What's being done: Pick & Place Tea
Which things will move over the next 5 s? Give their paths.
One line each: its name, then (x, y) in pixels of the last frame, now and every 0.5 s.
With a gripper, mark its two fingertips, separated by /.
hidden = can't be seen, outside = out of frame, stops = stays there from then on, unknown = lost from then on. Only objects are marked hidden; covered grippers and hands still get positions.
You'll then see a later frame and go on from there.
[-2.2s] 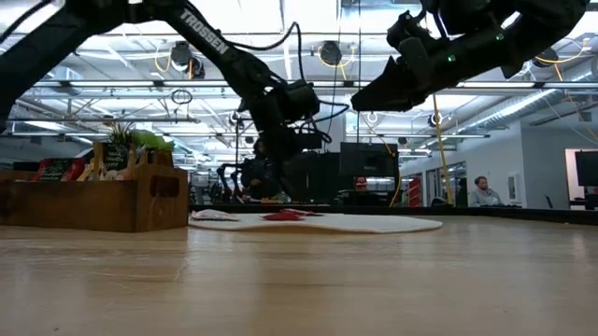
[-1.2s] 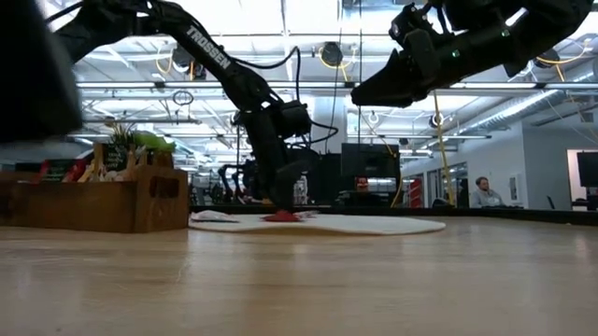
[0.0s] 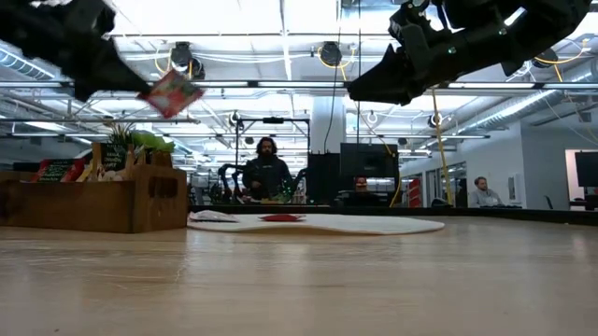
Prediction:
red tea packet: (171, 94) (152, 105) (164, 57) (166, 47) (169, 38) (160, 42) (135, 67) (119, 82) (140, 59) (161, 54) (180, 74)
red tea packet: (281, 217) (281, 217) (282, 217) (288, 217) (293, 217) (297, 217) stops
round white mat: (317, 223) (317, 223) (317, 223) (321, 223) (325, 222) stops
white tea packet: (214, 216) (214, 216) (215, 216) (222, 215) (229, 215) (233, 215) stops
robot's left gripper: (160, 83)/(160, 83) (134, 101)/(134, 101) (149, 51)/(149, 51) (153, 28)/(153, 28) (153, 28)/(153, 28) (149, 30)/(149, 30) (94, 82)/(94, 82) (106, 75)/(106, 75) (138, 42)/(138, 42) (139, 39)/(139, 39) (141, 34)/(142, 34)
robot's right gripper: (345, 86)/(347, 92) (341, 80)/(344, 87) (208, 96)/(206, 106) (102, 172)/(102, 172) (148, 215)/(148, 215) (175, 189)/(175, 189) (220, 127)/(220, 127) (230, 97)/(230, 97) (178, 57)/(184, 72) (175, 39)/(180, 53) (163, 61)/(163, 61)

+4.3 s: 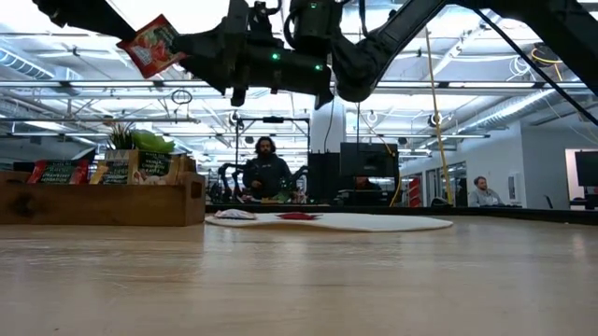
red tea packet: (153, 46) (172, 66) (191, 87) (203, 100) (204, 104) (204, 111) (205, 115) (206, 126) (180, 83) (181, 87) (192, 107)
robot's left gripper: (139, 39)/(139, 39) (141, 36)/(141, 36) (144, 33)/(144, 33) (184, 28)/(181, 10) (213, 84)/(207, 70) (220, 95)/(207, 84) (212, 90)/(195, 73) (200, 100)/(175, 79) (206, 108)/(187, 100) (205, 78)/(193, 68) (219, 76)/(210, 68)
robot's right gripper: (176, 43)/(182, 59) (166, 45)/(167, 47) (189, 84)/(189, 84) (217, 107)/(217, 107) (214, 109)/(214, 109) (218, 121)/(218, 121) (215, 119)/(215, 119) (214, 124)/(214, 124) (210, 105)/(210, 105) (211, 135)/(211, 135) (204, 115)/(204, 115)

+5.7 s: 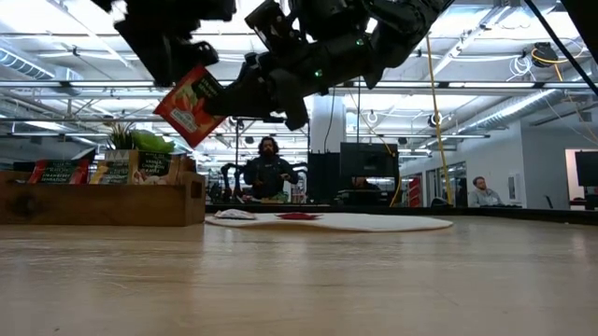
red tea packet: (192, 105) (192, 102) (194, 104) (194, 98) (156, 91) (92, 152) (64, 150) (55, 170) (53, 171) (53, 174) (53, 177)
robot's left gripper: (193, 108)/(171, 96) (201, 99)/(175, 83) (202, 100)/(179, 86) (201, 95)/(201, 95) (162, 82)/(162, 82) (96, 137)/(96, 137) (67, 141)/(67, 141) (55, 165)/(55, 166) (45, 160)/(50, 160) (54, 126)/(60, 124) (42, 161)/(42, 161)
robot's right gripper: (205, 110)/(205, 110) (203, 105)/(203, 105) (205, 107)/(205, 107) (207, 108)/(207, 108) (223, 141)/(223, 141) (233, 115)/(233, 115) (252, 112)/(252, 112) (252, 114)/(252, 114) (252, 114)/(252, 114) (253, 116)/(253, 116) (266, 124)/(266, 124)

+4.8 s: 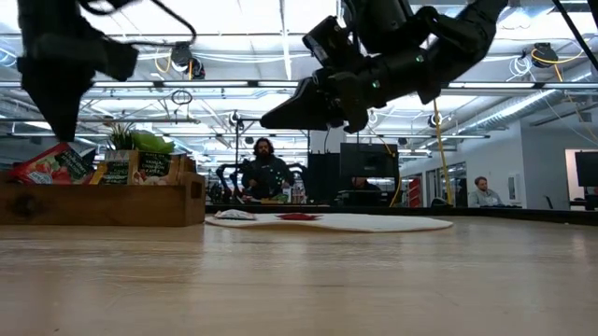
red tea packet: (53, 174) (52, 183) (47, 189) (45, 189) (62, 187) (72, 184) (71, 184) (66, 184) (54, 185) (47, 186) (58, 186)
wooden tea box: (96, 198) (96, 198) (95, 198) (91, 198) (95, 198) (100, 198) (102, 198) (97, 198) (86, 198) (80, 198) (95, 198)
robot's left gripper: (68, 142)/(68, 142) (34, 171)/(34, 171) (33, 188)/(33, 188) (24, 202)/(24, 202) (43, 206)/(43, 207) (83, 168)/(83, 169) (61, 165)/(61, 165) (46, 190)/(46, 190) (33, 195)/(33, 195) (57, 210)/(58, 210) (73, 213)/(74, 213)

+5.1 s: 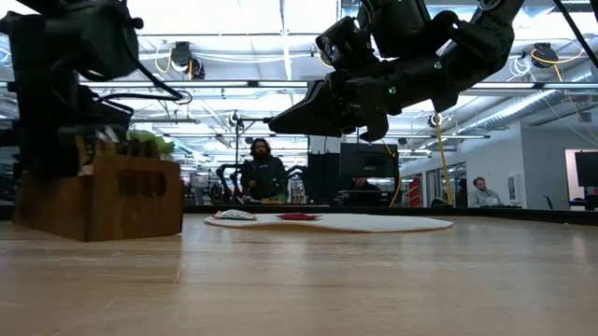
red tea packet: (61, 186) (80, 186) (82, 183) (82, 183) (82, 183) (84, 183) (92, 181) (96, 180) stops
red tea packet: (298, 217) (298, 217) (298, 217) (298, 217) (298, 217) (299, 216) (302, 216) (305, 216) (309, 216) (312, 216) hidden
wooden tea box: (98, 198) (113, 199) (113, 199) (113, 199) (113, 199) (116, 199) (129, 199) (137, 199) stops
round white mat: (329, 222) (329, 222) (329, 222) (329, 222) (329, 222) (330, 222) (336, 221) (341, 220) (344, 220) (347, 220) (349, 220)
white tea packet: (235, 215) (235, 215) (235, 215) (235, 215) (235, 215) (236, 215) (242, 214) (247, 214) (251, 214) (256, 214) (259, 214)
robot's left gripper: (61, 215)/(62, 215) (96, 181)/(98, 181) (124, 156)/(125, 156) (171, 91)/(171, 90) (186, 73)/(188, 71) (194, 61)/(195, 61) (193, 62)/(194, 59) (191, 63)/(192, 60) (190, 60)/(190, 58) (198, 68)/(199, 67) (200, 80)/(201, 80)
robot's right gripper: (269, 127)/(269, 127) (268, 125)/(268, 125) (264, 106)/(264, 106) (173, 66)/(173, 66) outside (46, 169)/(46, 169) (167, 188)/(167, 188) (210, 189)/(210, 189) (251, 98)/(251, 98) (310, 163)/(314, 162) (297, 217)/(308, 207)

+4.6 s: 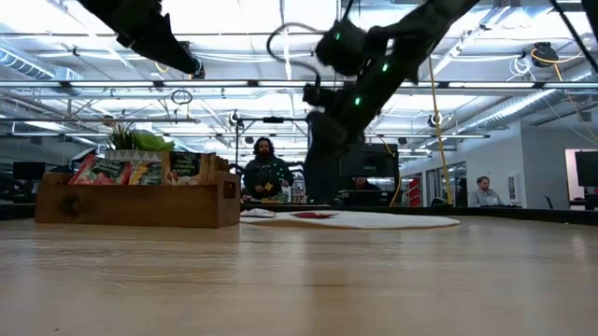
red tea packet: (313, 216) hidden hidden hidden (253, 129) (244, 122) (246, 127) (246, 124) (178, 112) (91, 137) (83, 173)
robot's left gripper: (199, 70)/(200, 70) (199, 82)/(200, 82) (197, 88)/(198, 88) (198, 87)/(199, 87) (221, 90)/(222, 88) (231, 111)/(235, 92) (247, 118)/(249, 88) (246, 112)/(246, 109) (186, 101)/(185, 101) (94, 121)/(94, 121) (87, 157)/(87, 157)
robot's right gripper: (308, 171)/(316, 170) (301, 220)/(312, 210) (317, 222)/(321, 217) (308, 187)/(308, 187) (257, 137)/(257, 136) (248, 135)/(248, 135) (250, 140)/(250, 140) (249, 139)/(249, 139) (271, 128)/(271, 124) (301, 125)/(301, 125) (311, 120)/(311, 120)

